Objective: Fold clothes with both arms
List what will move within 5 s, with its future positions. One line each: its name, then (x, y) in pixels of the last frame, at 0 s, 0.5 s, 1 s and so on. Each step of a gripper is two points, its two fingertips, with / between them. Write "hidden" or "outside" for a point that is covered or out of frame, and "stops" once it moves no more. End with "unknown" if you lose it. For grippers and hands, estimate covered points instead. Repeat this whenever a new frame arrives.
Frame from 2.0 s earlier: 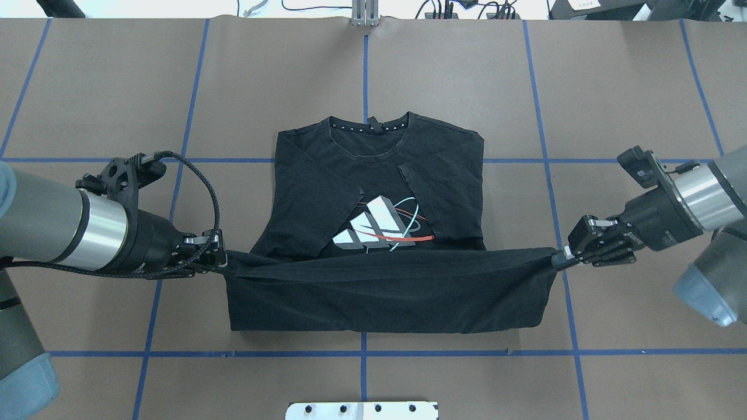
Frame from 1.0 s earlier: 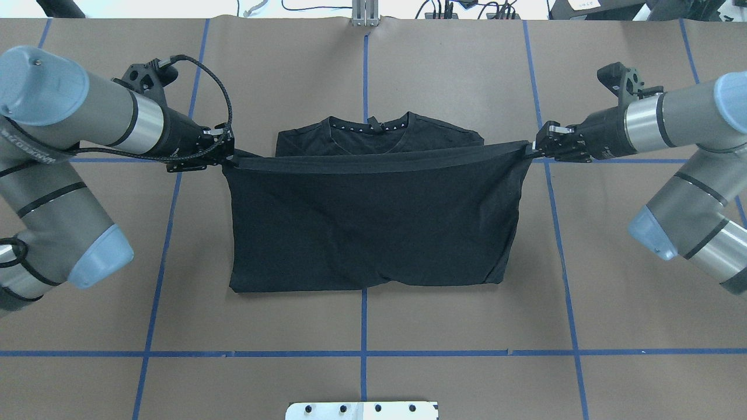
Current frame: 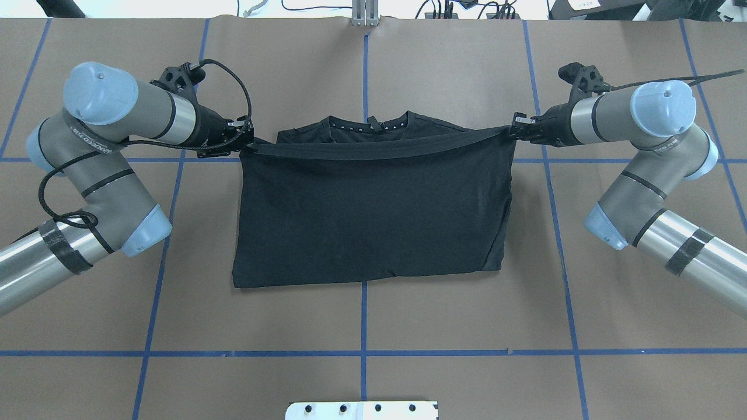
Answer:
robot's left gripper: (253, 149)/(254, 148) (253, 147)/(254, 147) (250, 146)/(251, 146) (251, 144)/(252, 144) (239, 144)/(260, 133) (219, 130)/(253, 111) (207, 129)/(241, 109) (191, 136)/(226, 117) (180, 145)/(214, 125) (171, 150)/(206, 129) (171, 150)/(206, 129)
robot's right gripper: (505, 135)/(506, 136) (500, 133)/(501, 133) (500, 133)/(501, 133) (499, 132)/(500, 132) (487, 122)/(506, 130) (480, 115)/(511, 128) (485, 120)/(515, 134) (494, 134)/(524, 147) (493, 182)/(525, 193) (480, 225)/(515, 236) (482, 244)/(518, 255)

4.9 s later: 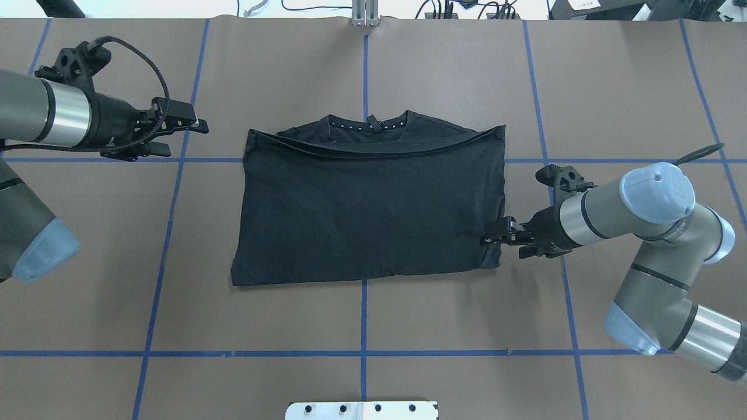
robot's left gripper: (171, 150)/(206, 129) (170, 150)/(205, 129) (168, 152)/(203, 131) (166, 153)/(201, 132) (163, 155)/(198, 134) (163, 156)/(198, 135) (164, 155)/(199, 135) (164, 155)/(199, 135) (163, 155)/(198, 135) stops
robot's right gripper: (482, 242)/(517, 253) (480, 253)/(513, 261) (476, 262)/(506, 270) (487, 270)/(493, 272) (490, 274)/(490, 274) (489, 275)/(489, 275) (480, 268)/(504, 274) (475, 261)/(513, 271) (477, 262)/(503, 270) (485, 267)/(489, 268) (486, 272)/(488, 272)

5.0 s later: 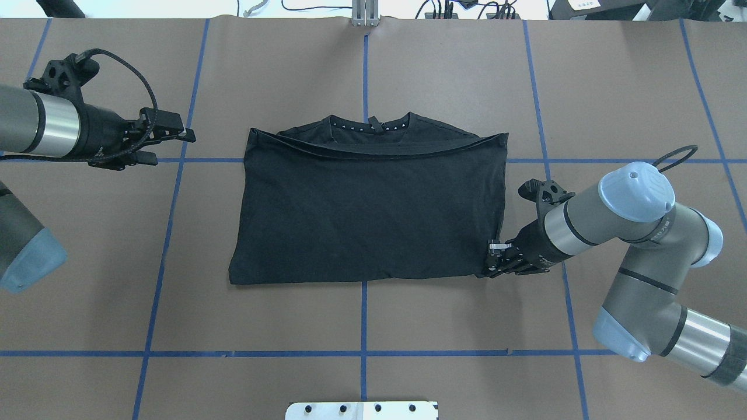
black T-shirt: (371, 204) (382, 231) (391, 270) (398, 294) stops
robot's left gripper: (158, 158)/(193, 138) (156, 159)/(191, 138) (154, 160)/(189, 139) (151, 162)/(186, 141) (159, 169)/(194, 149) (188, 212)/(223, 192) (182, 243)/(216, 223) (223, 270)/(256, 249) (230, 270)/(263, 250) stops
robot's right gripper: (486, 272)/(488, 273) (495, 320)/(497, 321) (480, 395)/(482, 396) outside (448, 361)/(485, 375) (475, 251)/(514, 274) (477, 219)/(513, 243) (476, 212)/(513, 236) stops

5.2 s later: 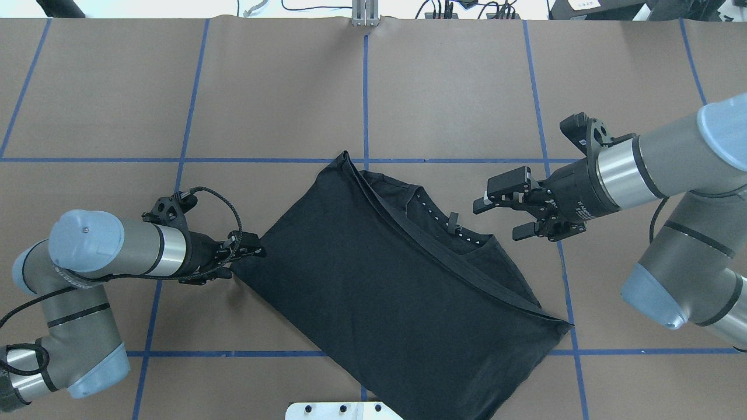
black T-shirt: (398, 294) (398, 294) (398, 294) (398, 294) (399, 294) (399, 294) (388, 286) (377, 266) (365, 246) (354, 224) (346, 207)
robot's left gripper: (232, 272)/(263, 253) (232, 272)/(263, 253) (232, 272)/(262, 253) (238, 270)/(263, 255) (247, 266)/(257, 259) (249, 261)/(250, 261) (237, 238)/(238, 238) (226, 192)/(227, 191) (250, 140)/(251, 139) (264, 100)/(265, 99) (272, 79)/(273, 78)

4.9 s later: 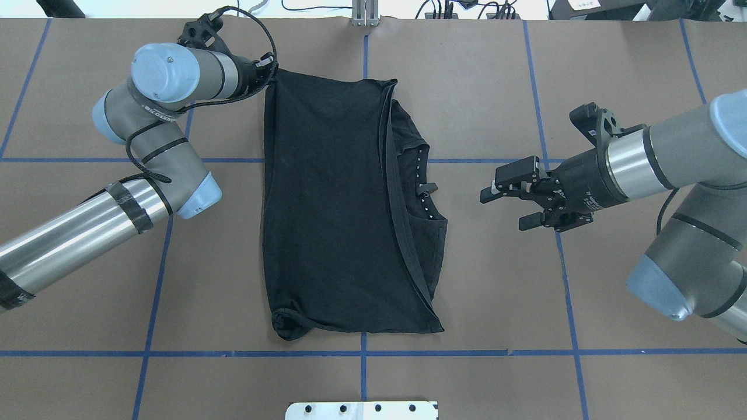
robot's left gripper: (272, 80)/(272, 80) (260, 79)/(278, 66) (221, 74)/(255, 59) (192, 93)/(227, 80) (173, 107)/(207, 95) (169, 112)/(202, 100) stops
robot's right gripper: (481, 199)/(517, 224) (479, 197)/(514, 220) (460, 181)/(497, 202) (427, 188)/(470, 198) (411, 240)/(455, 234) (408, 275)/(451, 263) (413, 284)/(455, 269) (417, 287)/(458, 272) (420, 285)/(461, 269) (427, 279)/(468, 263) (429, 269)/(471, 254)

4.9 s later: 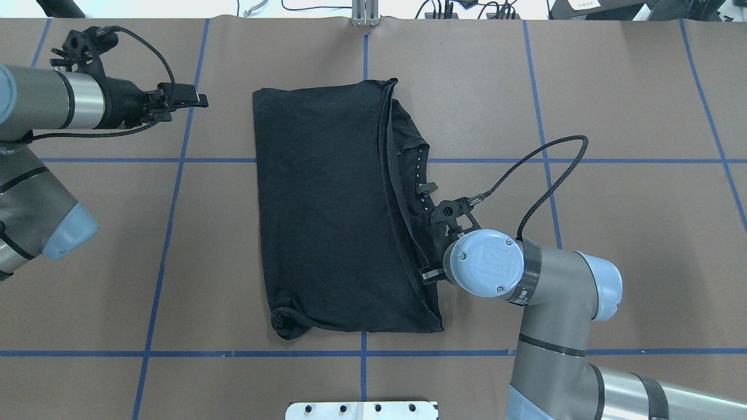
robot's right gripper: (431, 272)/(473, 257) (414, 262)/(456, 247) (390, 253)/(432, 239) (399, 256)/(440, 241) (401, 260)/(443, 246) (404, 272)/(445, 258) (406, 285)/(438, 273) (413, 292)/(433, 284) (419, 291)/(434, 286) (427, 281)/(441, 276) (431, 281)/(453, 274)

